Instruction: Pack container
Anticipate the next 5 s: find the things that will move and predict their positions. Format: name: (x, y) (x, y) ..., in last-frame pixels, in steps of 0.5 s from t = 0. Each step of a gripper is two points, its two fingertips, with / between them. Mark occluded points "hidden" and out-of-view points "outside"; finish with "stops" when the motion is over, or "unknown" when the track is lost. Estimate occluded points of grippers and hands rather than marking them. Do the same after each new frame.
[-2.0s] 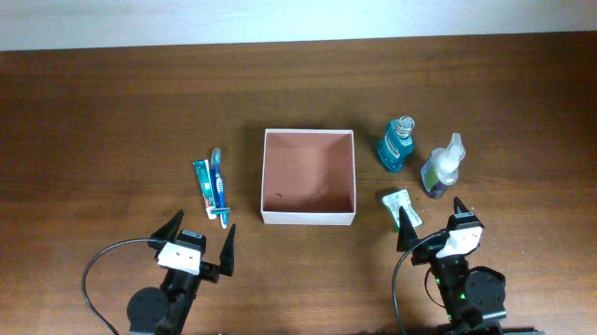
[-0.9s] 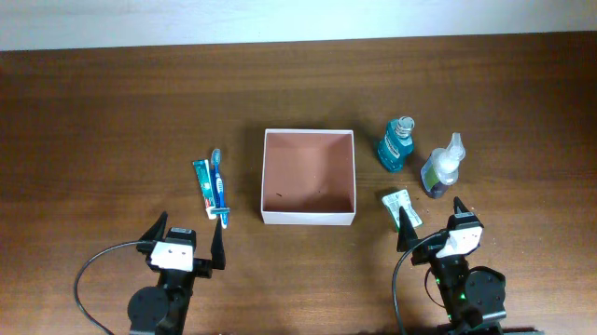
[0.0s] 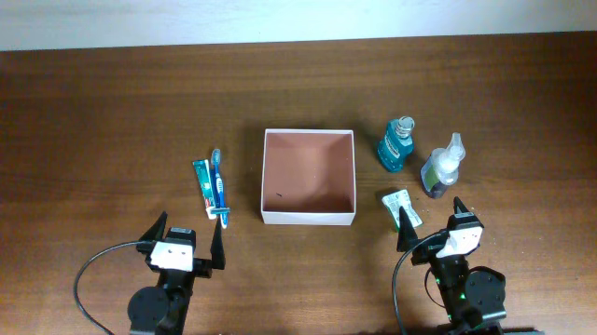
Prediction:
robot's left gripper: (167, 213)/(218, 219) (203, 209)/(249, 233) (201, 205)/(249, 232) (192, 165)/(240, 181) (213, 176)/(253, 187) (184, 187)/(218, 182) (191, 197)/(204, 193) (193, 192)/(205, 188) (198, 195)/(214, 190) (201, 202)/(213, 198) (200, 197)/(212, 193)

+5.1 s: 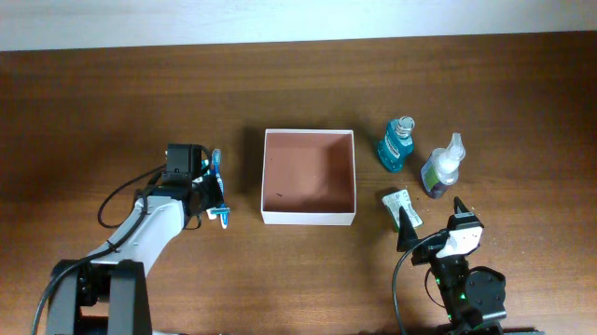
teal toothpaste tube: (204, 189) (205, 189) (205, 189) (206, 192) (208, 191) (221, 180) (266, 165) (284, 156) (284, 152) (285, 155) hidden
robot's left gripper: (199, 197)/(212, 193) (202, 198)/(214, 194) (207, 195)/(209, 194) (206, 199)/(209, 198) (208, 200)/(210, 199) (219, 184)/(222, 184) (267, 167)/(269, 167) (277, 169)/(280, 169) (281, 160)/(284, 160) (279, 160)/(281, 160) (276, 165)/(278, 165)

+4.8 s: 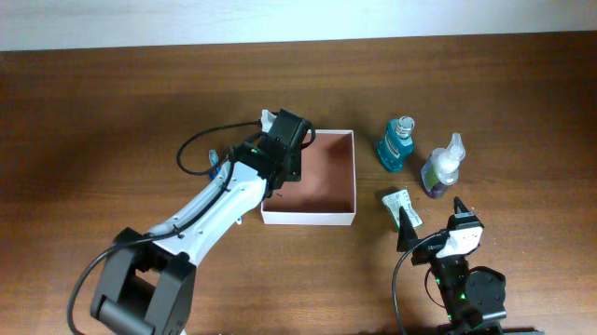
robot's left gripper: (277, 161)/(280, 161) (273, 172)/(276, 172) (274, 173)/(278, 173) (273, 172)/(276, 172) (268, 160)/(271, 160) (203, 162)/(206, 161) (205, 183)/(212, 179) (209, 186)/(217, 182) (215, 191)/(223, 188) (217, 191)/(220, 189) (214, 179)/(217, 177)

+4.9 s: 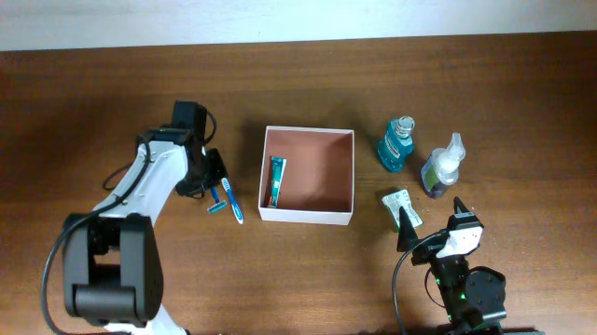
blue razor: (212, 191) (265, 167) (278, 171) (279, 175) (278, 183) (286, 182) (293, 180) (299, 179) stops
robot's left gripper: (211, 185)/(214, 183) (264, 154)/(268, 154) (280, 157)/(284, 157) (280, 166)/(283, 166) (277, 174)/(281, 174) (274, 177)/(284, 178) (278, 153)/(278, 153) (244, 165)/(244, 165) (253, 182)/(253, 182) (256, 192)/(256, 192) (262, 194)/(262, 194)

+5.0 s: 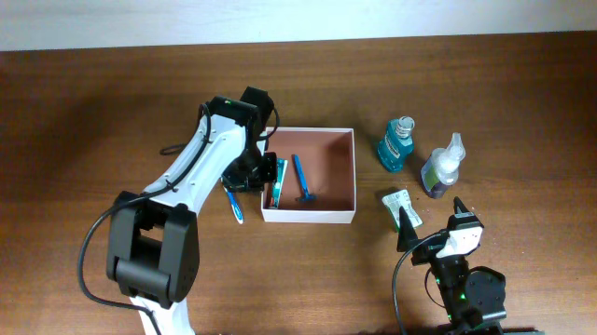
robot's left gripper: (262, 194)/(262, 194) (264, 194)/(264, 194) (263, 191)/(263, 191) (240, 176)/(240, 176) (229, 173)/(236, 172) (229, 185)/(236, 184) (225, 185)/(234, 183) stops

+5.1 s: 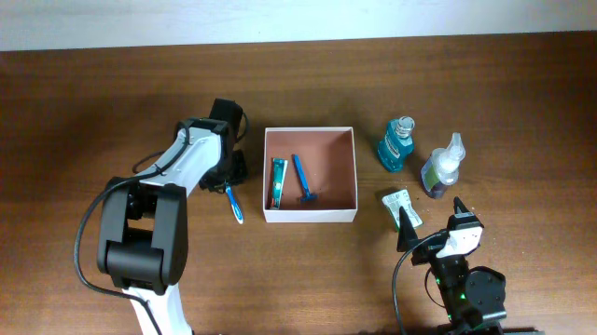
blue and white toothbrush: (228, 187) (227, 180) (227, 173) (227, 166) (252, 163) (277, 161) (283, 159) (282, 165) (281, 169) (286, 172) (285, 173)
robot's left gripper: (222, 187)/(234, 184) (227, 186)/(231, 185) (225, 189)/(228, 189) (225, 162)/(228, 161) (251, 150)/(255, 150) (280, 157)/(284, 157) (283, 154)/(287, 154) (282, 159)/(285, 158) (281, 163)/(284, 163) (289, 166)/(292, 166) (287, 167)/(290, 167)

